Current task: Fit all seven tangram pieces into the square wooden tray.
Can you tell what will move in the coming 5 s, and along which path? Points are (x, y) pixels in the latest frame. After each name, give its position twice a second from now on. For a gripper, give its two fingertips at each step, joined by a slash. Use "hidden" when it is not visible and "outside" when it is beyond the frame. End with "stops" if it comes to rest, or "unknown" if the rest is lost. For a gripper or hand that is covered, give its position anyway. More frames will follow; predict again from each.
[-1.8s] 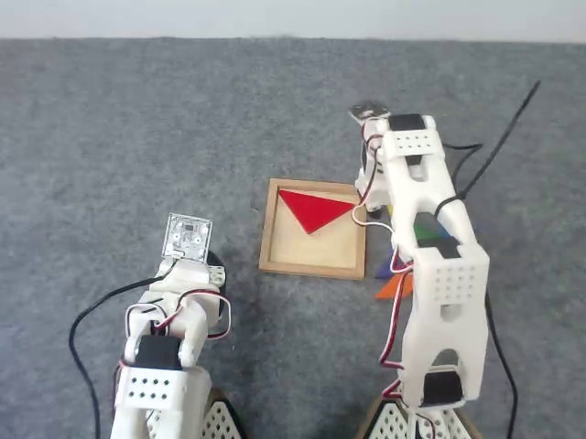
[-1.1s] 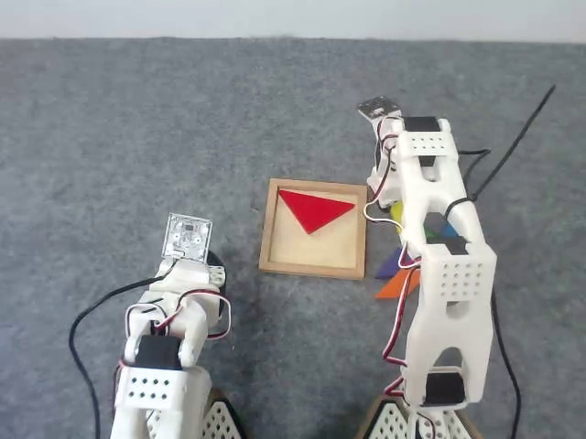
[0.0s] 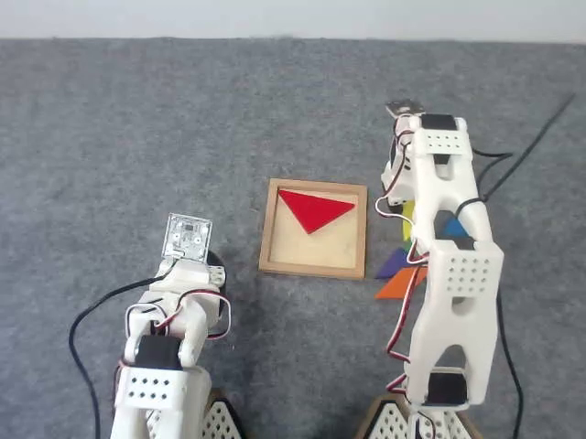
yellow large triangle: (419, 219) (415, 231) (412, 238) (411, 241) (411, 241) (401, 255) (392, 271) (386, 283) (386, 284) (385, 284) (387, 271)
purple small triangle: (395, 266) (399, 271) (401, 275) (402, 276) (402, 276) (403, 290) (401, 307) (400, 320) stops
orange parallelogram: (409, 283) (411, 285) (413, 287) (414, 288) (414, 288) (420, 302) (424, 316) (428, 326) stops
green triangle: (424, 240) (429, 246) (431, 250) (431, 251) (431, 251) (429, 264) hidden hidden hidden hidden hidden
right gripper: (402, 208)/(411, 206) (407, 207)/(416, 206) (407, 212)/(416, 211) (404, 223)/(413, 222) (400, 233)/(409, 232) (404, 230)/(413, 230) (393, 253)/(402, 252) (382, 278)/(391, 275) (387, 283)/(397, 279) (391, 291)/(400, 287) (391, 292)/(400, 289)

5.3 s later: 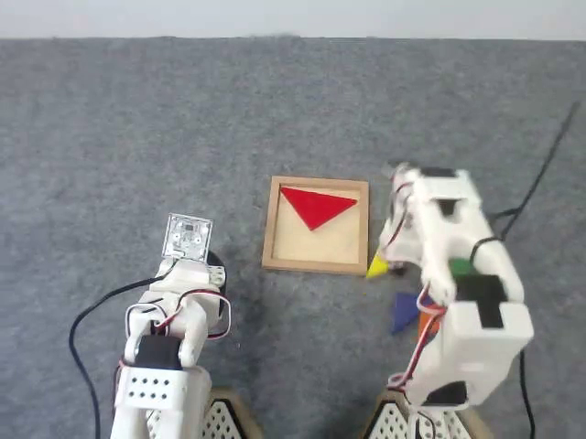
yellow large triangle: (390, 250) (396, 232) (396, 233) (396, 234) (397, 235) (397, 235) (396, 234) (396, 234) (396, 233) (391, 235) (392, 243)
right gripper: (396, 271)/(405, 269) (406, 222)/(415, 221) (392, 230)/(409, 229) (378, 239)/(403, 236) (385, 228)/(409, 226) (386, 229)/(409, 227) (383, 233)/(407, 232) (382, 231)/(408, 232) (381, 229)/(408, 233) (371, 235)/(401, 240) (377, 225)/(408, 230)

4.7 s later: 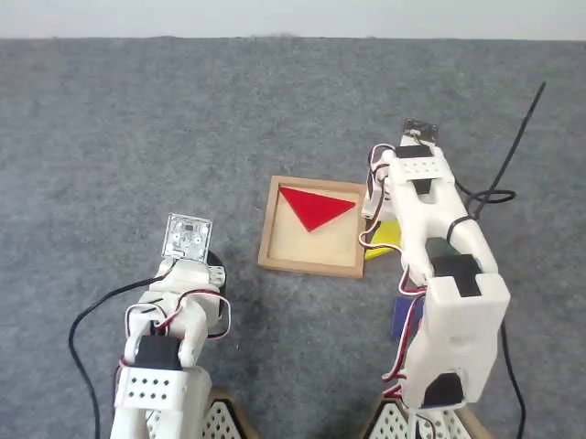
yellow large triangle: (390, 235) (394, 248) (388, 253) (389, 255) (389, 256) (391, 259) (399, 268) (399, 274) (391, 278) (384, 287) (383, 289)
right gripper: (370, 235)/(401, 240) (382, 218)/(412, 224) (368, 239)/(398, 239) (370, 238)/(400, 239) (371, 237)/(402, 239) (375, 238)/(405, 241) (387, 246)/(417, 250) (387, 253)/(417, 256) (380, 261)/(409, 261) (384, 243)/(413, 243) (376, 271)/(404, 266)

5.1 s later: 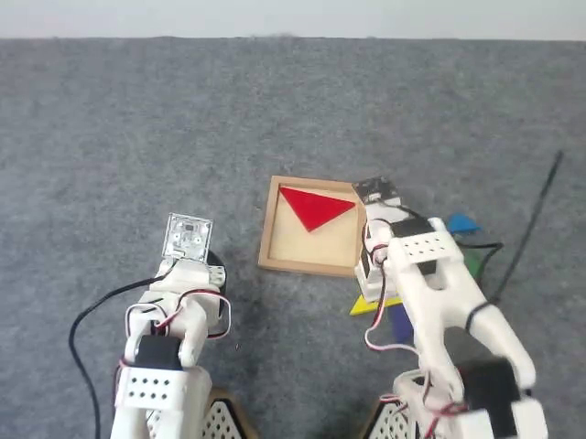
yellow large triangle: (383, 289) (380, 286) (380, 286) (380, 288) (377, 284) (382, 272) (381, 268) (379, 264) (384, 265) (389, 267) (395, 269)
purple small triangle: (404, 320) (404, 321) (404, 321) (404, 321) (401, 334) stops
orange parallelogram: (435, 324) (435, 324) (435, 324) (435, 324) (443, 334) stops
right gripper: (374, 280)/(401, 273) (371, 280)/(397, 271) (371, 280)/(397, 271) (372, 283)/(398, 273) (379, 303)/(406, 294) (391, 286)/(418, 281) (379, 268)/(407, 262) (367, 249)/(396, 244) (369, 251)/(398, 247) (374, 258)/(403, 256) (379, 265)/(408, 264)

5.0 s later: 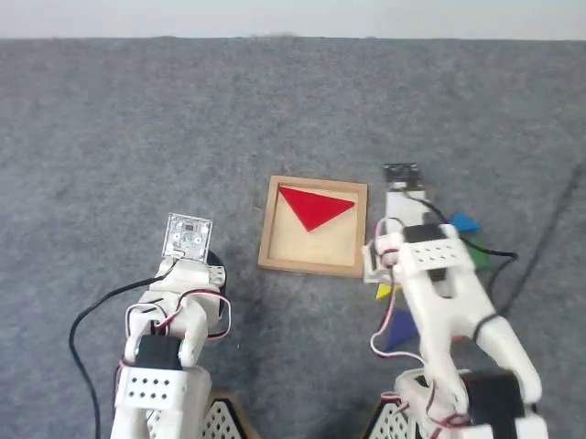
yellow large triangle: (395, 269) (399, 268) (412, 254) (417, 245) (417, 241) (416, 239) (416, 237) (415, 237) (413, 238) stops
green triangle: (472, 255) (470, 255) hidden hidden hidden (460, 262) stops
right gripper: (379, 265)/(408, 264) (379, 260)/(408, 265) (391, 257)/(420, 263) (399, 252)/(427, 255) (399, 244)/(427, 244) (398, 241)/(425, 237) (398, 241)/(424, 234) (397, 240)/(424, 232) (396, 242)/(423, 234) (391, 240)/(419, 230) (388, 241)/(415, 226)

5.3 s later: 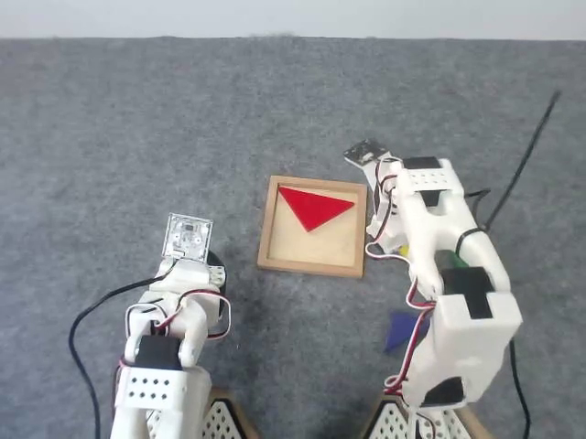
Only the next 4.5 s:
right gripper: (391, 248)/(415, 230) (391, 246)/(413, 230) (388, 234)/(411, 221) (386, 226)/(411, 215) (389, 236)/(412, 225) (391, 239)/(414, 228) (391, 233)/(415, 222) (390, 234)/(413, 224) (392, 238)/(413, 229) (395, 224)/(414, 217)

